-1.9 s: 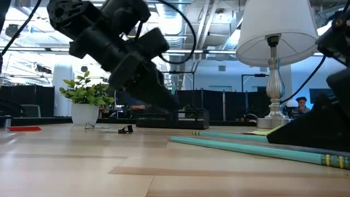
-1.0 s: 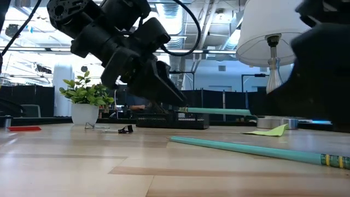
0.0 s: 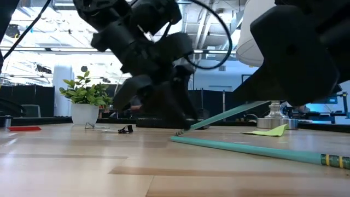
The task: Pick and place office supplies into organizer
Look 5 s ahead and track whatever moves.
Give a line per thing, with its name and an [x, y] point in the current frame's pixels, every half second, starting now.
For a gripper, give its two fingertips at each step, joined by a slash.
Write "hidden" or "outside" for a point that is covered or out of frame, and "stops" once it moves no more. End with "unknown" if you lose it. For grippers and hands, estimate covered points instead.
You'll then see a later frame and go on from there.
teal pencil: [225, 115] [225, 114] [225, 114] [225, 114] [225, 113] [207, 87] [183, 60] [155, 59] [152, 79] [159, 88] [160, 92]
robot's left gripper: [199, 118]/[191, 127] [206, 110]/[200, 113] [213, 103]/[203, 109] [227, 127]/[219, 138] [226, 133]/[223, 137] [213, 120]/[213, 120] [166, 56]/[166, 56] [138, 57]/[138, 57] [140, 81]/[140, 81] [150, 87]/[150, 87] [153, 86]/[152, 87]
robot's right gripper: [234, 98]/[235, 98] [234, 97]/[234, 97] [234, 97]/[234, 97] [234, 95]/[234, 95] [235, 94]/[235, 94] [238, 55]/[239, 55] [277, 31]/[278, 31] [277, 36]/[277, 36] [253, 49]/[253, 49] [248, 57]/[249, 57] [255, 56]/[255, 56]

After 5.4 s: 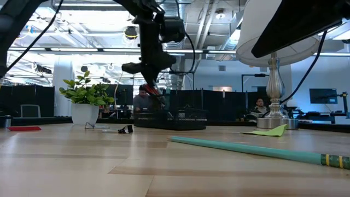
robot's left gripper: [152, 88]/[151, 88] [155, 92]/[154, 93] [160, 85]/[155, 88] [137, 67]/[133, 69] [145, 22]/[144, 17] [128, 21]/[120, 12] outside [124, 5]/outside outside outside outside
robot's right gripper: [255, 56]/[255, 56] [256, 56]/[256, 56] [256, 55]/[256, 55] [275, 48]/[275, 48] [265, 38]/[265, 38] [309, 15]/[309, 15] [306, 5]/[306, 5] [252, 79]/[253, 78] outside outside outside

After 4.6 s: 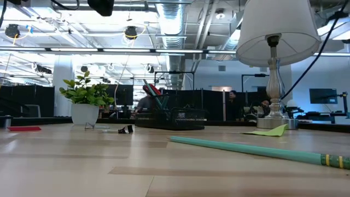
robot's right gripper: outside outside outside [237, 2]/[237, 2] outside outside outside outside outside/[217, 1] [246, 23]/[247, 34] [235, 40]/[237, 48]

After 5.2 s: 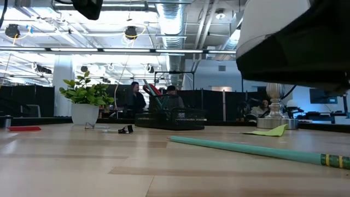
teal pencil: [260, 150] [258, 150] [236, 147] [223, 142] [223, 138] [224, 136] stops
robot's right gripper: [239, 67]/[242, 74] [234, 116]/[238, 119] [211, 148]/[217, 147] [213, 107]/[218, 106] [239, 118]/[243, 114] [264, 31]/[266, 32] [267, 31]/[265, 38] [225, 90]/[226, 92] [209, 124]/[210, 124] [215, 140]/[217, 140] [216, 144]/[218, 143]

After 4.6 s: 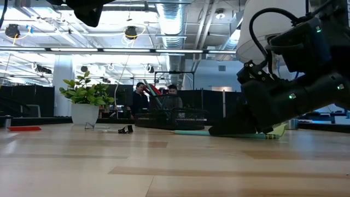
teal pencil: [226, 135] [226, 135] [226, 135] [230, 135] [239, 135] [239, 135] [234, 135] [231, 134] [229, 134] stops
robot's left gripper: outside outside outside outside outside outside outside [115, 3]/outside [115, 3]/outside [117, 19]/[110, 11] [132, 53]/[130, 50]
robot's right gripper: [216, 142]/[218, 143] [216, 143]/[218, 143] [215, 142]/[217, 142] [215, 120]/[217, 120] [245, 135]/[246, 134] [245, 143]/[246, 142] [235, 146]/[238, 144] [233, 146]/[236, 145] [230, 146]/[230, 146] [228, 144]/[229, 144] [225, 138]/[226, 138]

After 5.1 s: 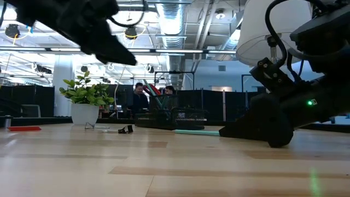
teal pencil: [226, 134] [216, 127] [210, 123] [207, 114] [206, 109] [206, 109] [206, 105] [176, 51] [147, 58] [138, 62] [154, 63]
robot's left gripper: [138, 62]/[136, 59] [176, 90]/[172, 92] [199, 107]/[192, 115] [211, 118]/[206, 127] [206, 124]/[205, 127] [206, 126]/[206, 126] [201, 122]/[201, 123] [181, 64]/[182, 64] [123, 53]/[123, 53] [125, 72]/[125, 72] [148, 65]/[148, 65]
robot's right gripper: [222, 136]/[223, 135] [214, 124]/[215, 124] [212, 123]/[213, 123] [211, 117]/[211, 116] [209, 109]/[209, 109] [208, 108]/[209, 108] [221, 87]/[223, 87] [267, 51]/[267, 52] [250, 76]/[252, 76] [234, 105]/[236, 105] [237, 125]/[239, 124]

